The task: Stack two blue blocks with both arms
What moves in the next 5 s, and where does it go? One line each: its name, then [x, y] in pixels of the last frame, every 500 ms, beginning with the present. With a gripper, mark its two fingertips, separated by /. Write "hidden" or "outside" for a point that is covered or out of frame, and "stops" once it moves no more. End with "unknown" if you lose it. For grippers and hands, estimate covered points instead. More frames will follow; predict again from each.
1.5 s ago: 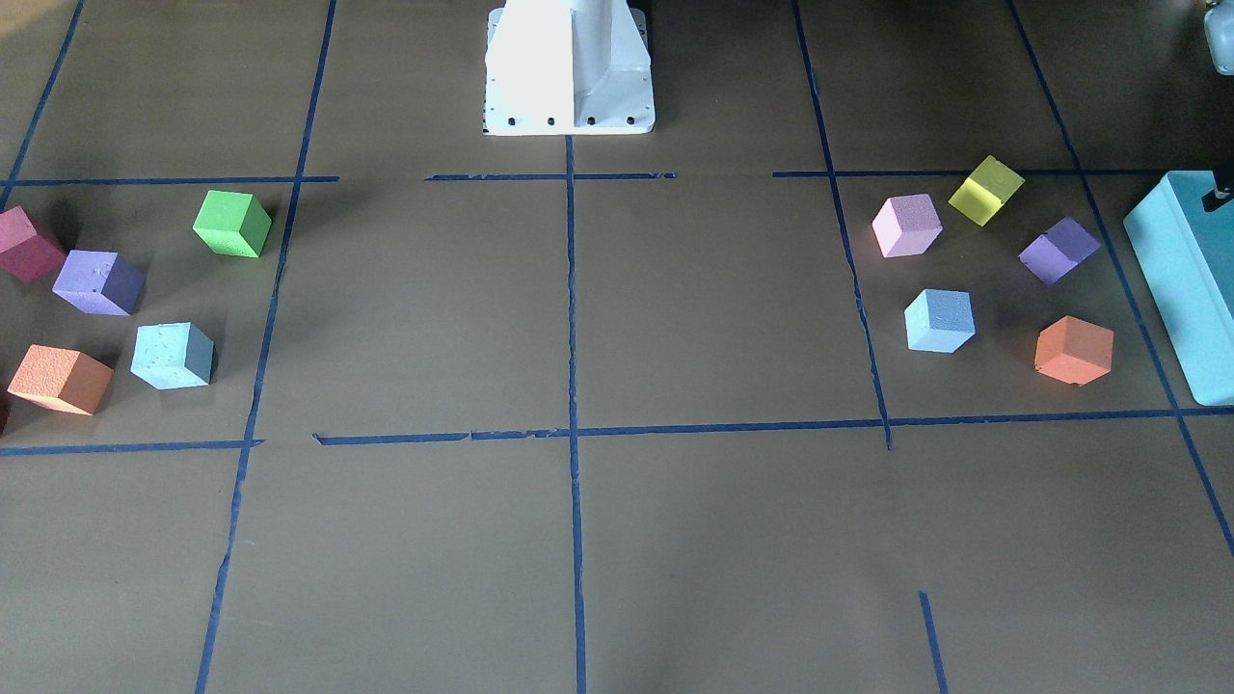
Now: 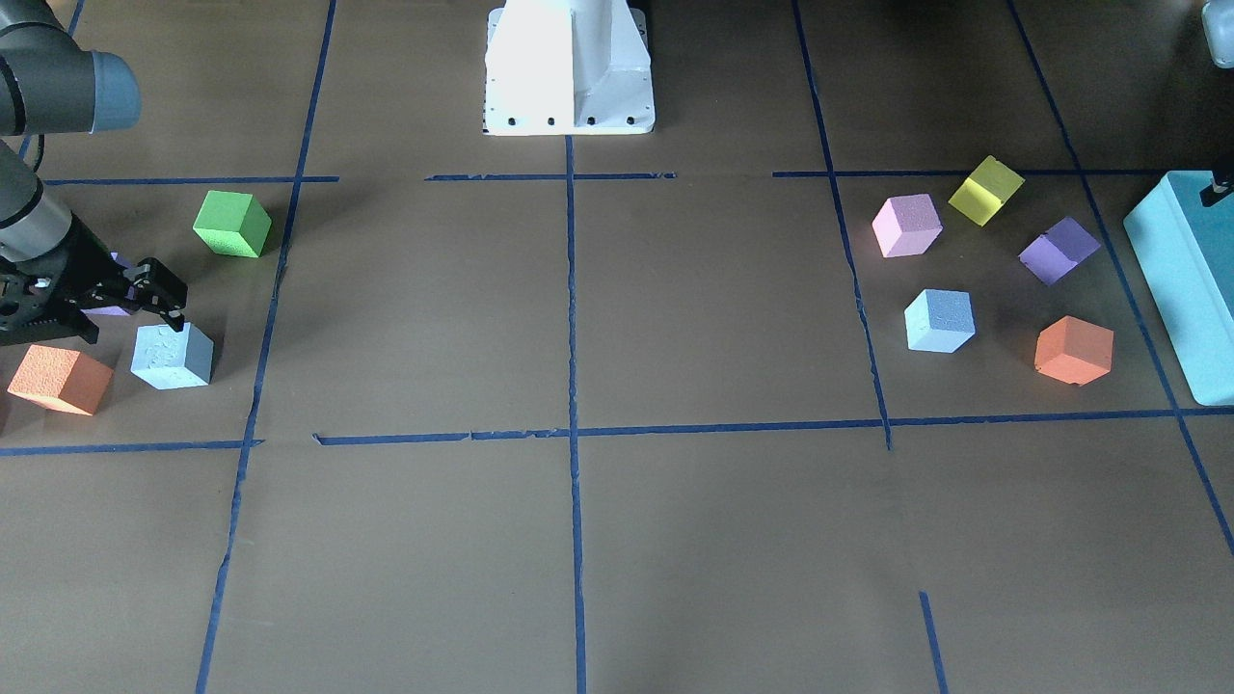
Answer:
light blue block: [174, 355] [174, 355] [178, 355] [244, 363] [355, 363] [531, 350] [578, 348] stops
robot's left gripper: outside/[1207, 202] outside/[1207, 201] outside/[1207, 200] outside/[1207, 200] outside/[1206, 199] outside/[1207, 199] outside/[1207, 198] outside/[1207, 198] outside/[1211, 207] outside/[1213, 226] [1221, 252]/[1144, 237]
robot's right gripper: [177, 329]/[97, 339] [191, 336]/[115, 347] [207, 343]/[139, 352] [230, 354]/[182, 363] [419, 352]/[370, 356] [593, 346]/[547, 344] [618, 341]/[554, 339] [613, 350]/[538, 351] [369, 382]/[272, 396] outside outside

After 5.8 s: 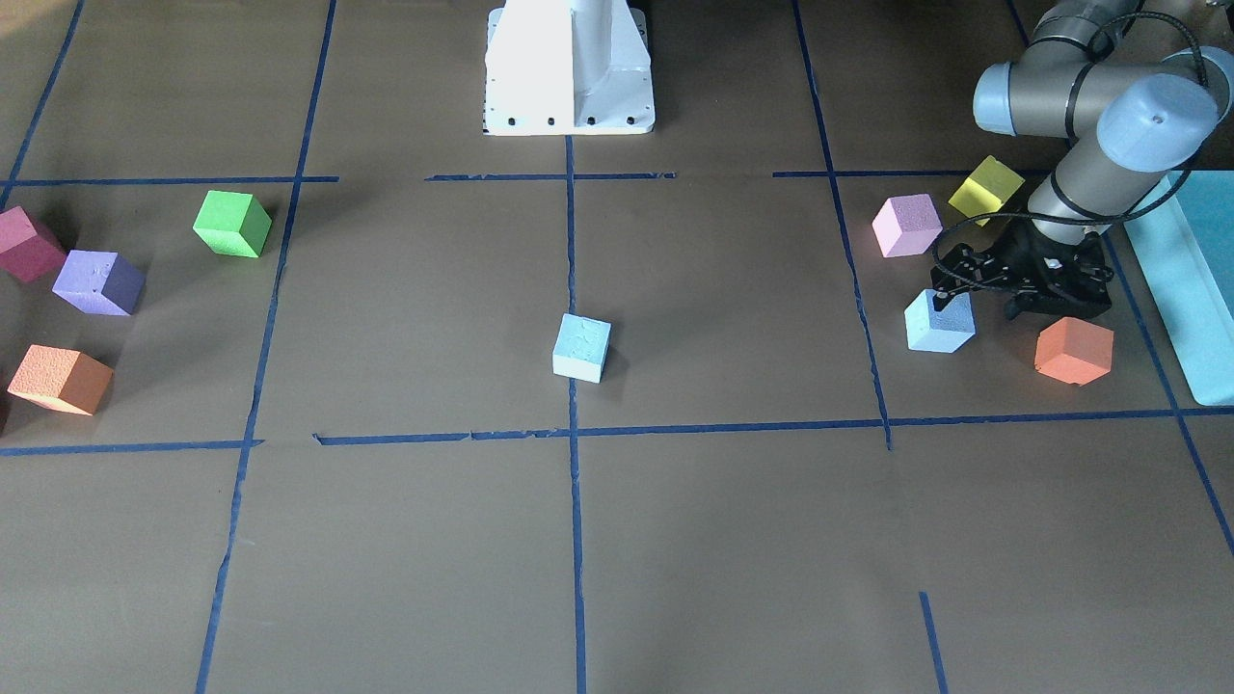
light blue block: [939, 320] [938, 321] [931, 323] [831, 337] [734, 331] [636, 325] [585, 321] stops
robot's left gripper: [1006, 316]/[940, 308] [980, 325]/[916, 317] [952, 332]/[911, 326] [853, 346]/[813, 339] [669, 345]/[626, 335] [604, 332]/[564, 322] [605, 336]/[564, 326] [624, 339]/[553, 323] [782, 369]/[703, 343] [1175, 362]/[1090, 335] outside

